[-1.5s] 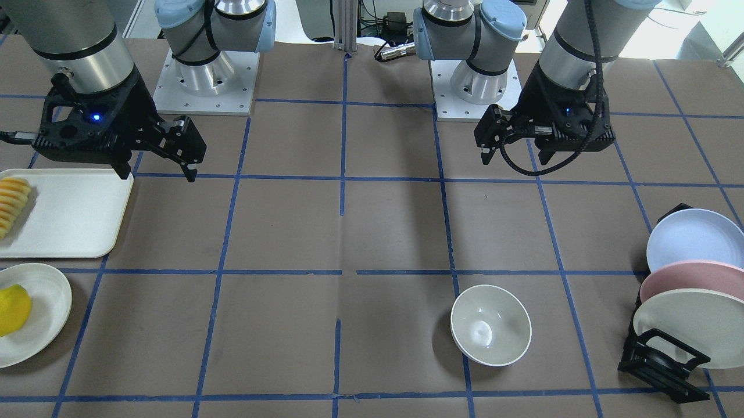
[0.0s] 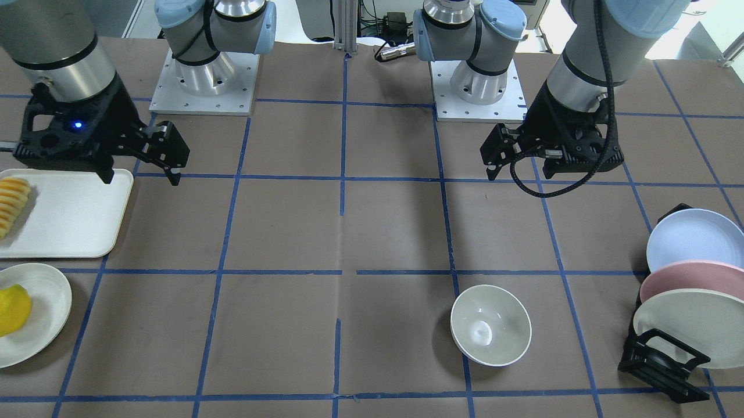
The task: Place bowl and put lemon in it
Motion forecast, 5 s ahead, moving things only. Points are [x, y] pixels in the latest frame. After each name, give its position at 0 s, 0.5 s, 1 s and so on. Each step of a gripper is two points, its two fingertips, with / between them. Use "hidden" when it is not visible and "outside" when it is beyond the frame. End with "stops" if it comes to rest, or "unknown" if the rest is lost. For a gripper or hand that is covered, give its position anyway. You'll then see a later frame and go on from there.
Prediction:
white bowl: [491, 325] [491, 325] [491, 325] [491, 325] [491, 325] [470, 319] [437, 309] [400, 294] [359, 274] [341, 267] [341, 269]
yellow lemon: [9, 310] [9, 310] [9, 310] [8, 311] [6, 312] hidden hidden hidden [128, 202] [171, 225] [243, 259]
robot's left gripper: [543, 176]/[492, 177] [547, 202]/[496, 204] [572, 262]/[525, 268] [565, 302]/[522, 310] [541, 317]/[504, 322] [514, 324]/[508, 324] [493, 318]/[493, 318] [417, 290]/[417, 290] [381, 269]/[381, 269] [371, 271]/[371, 271] [396, 272]/[365, 271]
robot's right gripper: [177, 181]/[117, 179] [70, 191]/[8, 191] [26, 266]/outside [33, 301]/outside [29, 301]/outside [20, 295]/outside outside [28, 179]/outside [121, 186]/[83, 186] [199, 217]/[163, 218] [259, 245]/[226, 246]

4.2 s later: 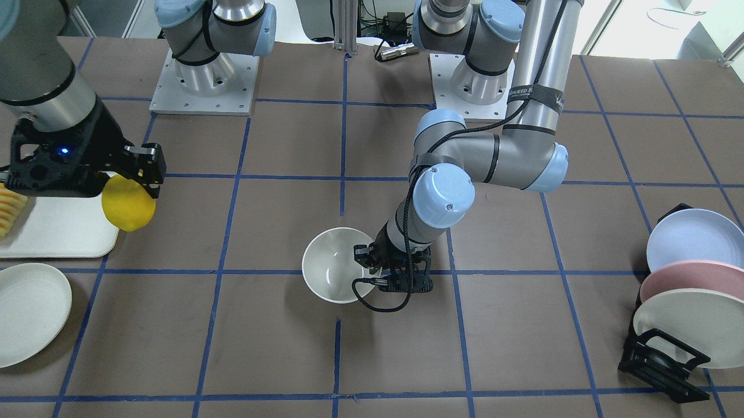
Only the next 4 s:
yellow lemon: [128, 202] [207, 245] [273, 269] [313, 273] [342, 274] stops
robot's left gripper: [373, 270]/[373, 270] [378, 271]/[366, 271] [423, 269]/[379, 270] [491, 230]/[441, 233] [529, 182]/[476, 187] [537, 158]/[483, 163] [538, 156]/[484, 159] [543, 154]/[489, 157] [541, 151]/[488, 154]
robot's right gripper: [156, 194]/[119, 194] [231, 234]/[196, 235] [287, 255]/[255, 256] [342, 263]/[313, 264] [354, 261]/[327, 262] [353, 263]/[326, 264] [352, 258]/[306, 259] [269, 220]/[212, 217] [212, 171]/[154, 168]

